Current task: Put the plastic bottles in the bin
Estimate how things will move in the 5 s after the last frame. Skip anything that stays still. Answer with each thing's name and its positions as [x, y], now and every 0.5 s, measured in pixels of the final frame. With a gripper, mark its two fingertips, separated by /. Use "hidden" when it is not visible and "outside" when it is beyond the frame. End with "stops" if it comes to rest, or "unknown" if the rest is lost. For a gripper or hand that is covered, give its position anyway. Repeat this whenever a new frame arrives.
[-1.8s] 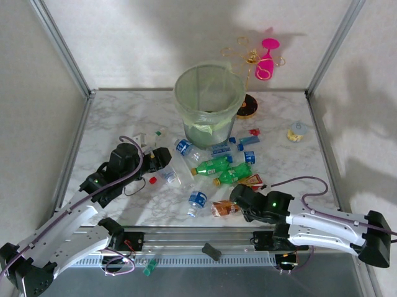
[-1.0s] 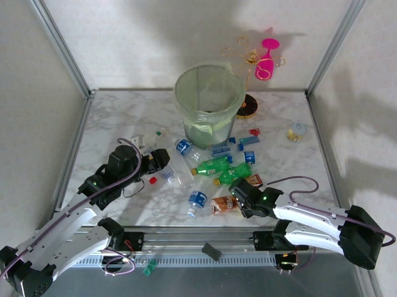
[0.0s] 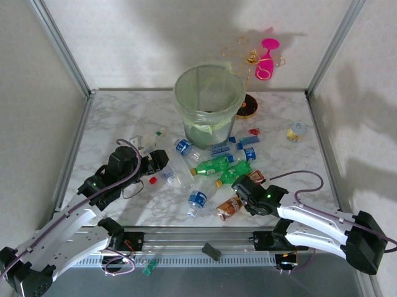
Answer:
brown-label bottle: [234, 205] [238, 183] [238, 142] [234, 91] [227, 78] [217, 91] [208, 104] [204, 112] stops
robot's left gripper: [150, 158]/[165, 153] [148, 152]/[163, 147] [143, 142]/[159, 138] [143, 139]/[160, 137] [142, 139]/[159, 138] [141, 139]/[159, 138] [142, 141]/[160, 140] [141, 141]/[160, 140] [140, 142]/[158, 140] [139, 147]/[156, 144] [166, 163]/[181, 163]
robot's right gripper: [242, 194]/[246, 200] [245, 168]/[249, 173] [244, 124]/[251, 126] [246, 67]/[254, 70] [217, 60]/[224, 61] [203, 89]/[209, 88] [202, 97]/[209, 95] [200, 96]/[212, 93] [211, 78]/[227, 77] [231, 110]/[245, 110] [244, 149]/[255, 154]

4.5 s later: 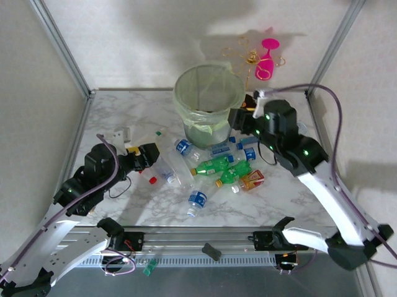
amber bottle with red label: [249, 181] [249, 181] [249, 181] [249, 181] [251, 183] [252, 184] [252, 181] [250, 157] [246, 113] [232, 93] [217, 83]
robot's left gripper: [139, 147]/[156, 144] [166, 163]/[182, 163] [181, 178]/[198, 184] [180, 176]/[198, 182] [180, 176]/[198, 182] [180, 176]/[198, 182] [178, 174]/[197, 180] [168, 158]/[183, 158] [155, 150]/[166, 145] [150, 137]/[163, 135] [147, 138]/[161, 139]
robot's right gripper: [231, 110]/[245, 111] [244, 150]/[255, 155] [250, 173]/[262, 187] [251, 173]/[263, 189] [249, 175]/[259, 190] [249, 178]/[256, 189] [250, 177]/[258, 188] [249, 154]/[258, 162] [241, 113]/[253, 116] [222, 74]/[236, 75] [210, 77]/[224, 76]

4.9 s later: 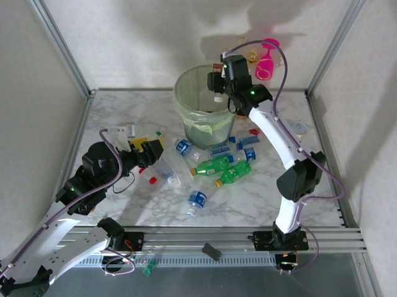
amber bottle with red label: [218, 81] [210, 91] [205, 102] [206, 107] stops
robot's left gripper: [147, 138]/[161, 139] [145, 142]/[160, 143] [142, 143]/[157, 143] [141, 144]/[157, 144] [143, 146]/[158, 144] [163, 168]/[178, 167] [187, 184]/[201, 188] [197, 188]/[210, 193] [200, 187]/[213, 192] [201, 185]/[212, 189] [192, 187]/[207, 194]
robot's right gripper: [213, 78]/[227, 78] [202, 97]/[214, 95] [200, 104]/[215, 100] [199, 86]/[219, 83] [210, 106]/[228, 102] [231, 132]/[245, 130] [243, 141]/[261, 142] [248, 141]/[267, 143] [249, 144]/[268, 146] stops

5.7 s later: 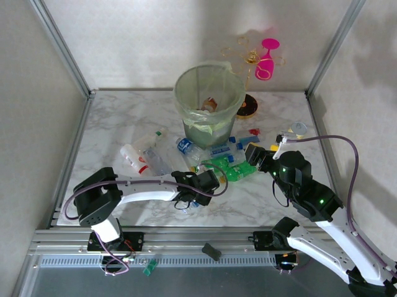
blue-label bottle with white cap: [200, 195] [203, 194] [218, 165] [215, 85] [213, 71] [224, 97] [221, 103] stops
robot's left gripper: [193, 187]/[207, 194] [198, 187]/[209, 193] [213, 159]/[225, 164] [209, 81]/[220, 80] [207, 69]/[215, 65] [220, 97]/[227, 92] [218, 95]/[232, 87] [218, 83]/[232, 75] [183, 89]/[196, 85] [134, 123]/[149, 113] [120, 154]/[134, 142]
robot's right gripper: [251, 144]/[270, 146] [251, 144]/[271, 146] [259, 141]/[279, 144] [257, 140]/[277, 143] [257, 137]/[277, 140] [257, 137]/[278, 139] [256, 137]/[277, 139] [260, 136]/[281, 139] [255, 136]/[275, 138] [243, 140]/[263, 141] [243, 141]/[263, 142]

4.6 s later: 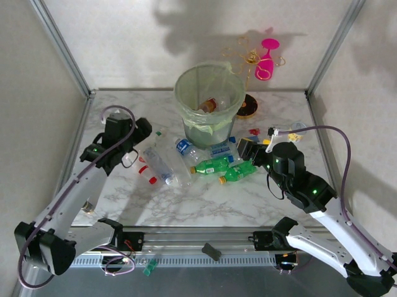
clear bottle with red cap: [137, 163] [137, 163] [136, 164] [135, 166] [133, 165] [129, 155] [148, 146] [169, 120] [189, 87] [205, 81] [206, 90]
robot's left gripper: [130, 135]/[145, 124] [121, 158]/[135, 146] [124, 163]/[136, 151] [126, 169]/[137, 158] [128, 171]/[135, 163] [122, 159]/[129, 151] [140, 136]/[147, 132] [169, 110]/[177, 109] [188, 75]/[196, 74] [204, 73]/[212, 71] [203, 83]/[211, 81]
robot's right gripper: [243, 139]/[263, 141] [243, 142]/[263, 143] [242, 143]/[262, 144] [242, 144]/[262, 145] [242, 144]/[262, 145] [241, 142]/[261, 143] [229, 143]/[247, 141] [228, 142]/[246, 140] [245, 137]/[264, 138] [250, 139]/[270, 140] [250, 135]/[272, 136]

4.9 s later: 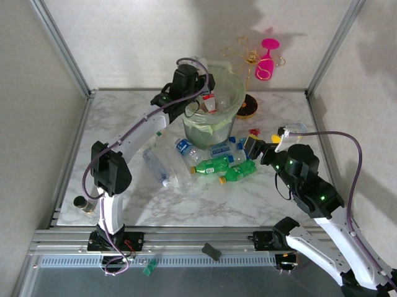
clear bottle with red cap: [206, 88] [208, 97] [216, 104] [221, 108] stops
clear bluish bottle: [156, 167] [156, 167] [156, 167] [156, 167] [156, 167] [156, 167] [155, 168] [153, 166] [151, 162] [155, 148] [170, 121]
robot's left gripper: [203, 80]/[212, 78] [201, 92]/[214, 89] [200, 94]/[216, 91] [185, 80]/[203, 77] [145, 129]/[164, 122] [135, 159]/[153, 150] [144, 166]/[159, 157] [146, 172]/[157, 164] [145, 164]/[153, 158] [149, 146]/[157, 141] [164, 117]/[173, 117]
robot's right gripper: [250, 136]/[271, 136] [249, 133]/[271, 133] [252, 133]/[274, 134] [249, 137]/[269, 137] [236, 146]/[254, 146] [218, 160]/[235, 160] [217, 159]/[234, 159] [216, 159]/[233, 159] [216, 157]/[233, 157] [220, 153]/[237, 153] [230, 149]/[249, 149]

